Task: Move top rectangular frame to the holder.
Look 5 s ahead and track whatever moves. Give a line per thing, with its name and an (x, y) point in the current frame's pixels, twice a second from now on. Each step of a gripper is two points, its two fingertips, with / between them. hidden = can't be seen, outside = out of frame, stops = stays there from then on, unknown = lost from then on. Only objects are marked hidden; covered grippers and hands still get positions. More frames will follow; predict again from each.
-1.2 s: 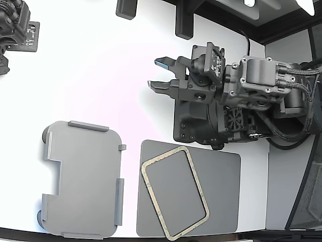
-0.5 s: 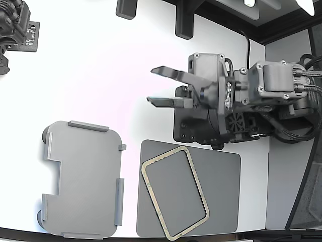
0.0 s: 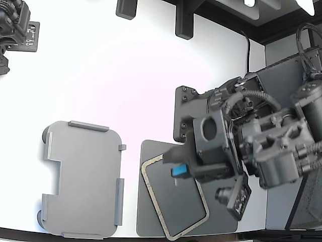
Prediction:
tan rectangular frame: (176, 192) (176, 192) (176, 192) (176, 192) (176, 192) (176, 192) (173, 195) (167, 204) (158, 203) (143, 195) (119, 188)
black robot gripper: (163, 159)/(172, 173) (170, 214)/(176, 218) (162, 225)/(170, 234) (160, 225)/(167, 233) (158, 226)/(165, 232) (160, 226)/(164, 229) (158, 227)/(161, 230) (151, 222)/(154, 226) (144, 192)/(148, 199) (137, 157)/(138, 167) (127, 158)/(127, 163)

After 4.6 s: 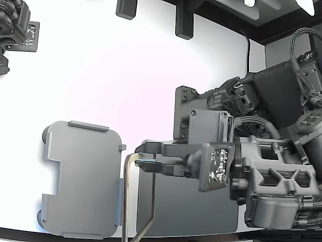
tan rectangular frame: (140, 193) (114, 187) (88, 180) (90, 188) (88, 184) (86, 180) (87, 179) (86, 180) stops
black robot gripper: (135, 151)/(135, 161) (125, 159)/(125, 163) (115, 168)/(114, 165) (115, 172)/(114, 170) (113, 168)/(112, 165) (112, 165)/(111, 162) (113, 164)/(112, 162) (110, 162)/(109, 158) (106, 155)/(105, 149) (112, 135)/(111, 134) (135, 96)/(132, 108)

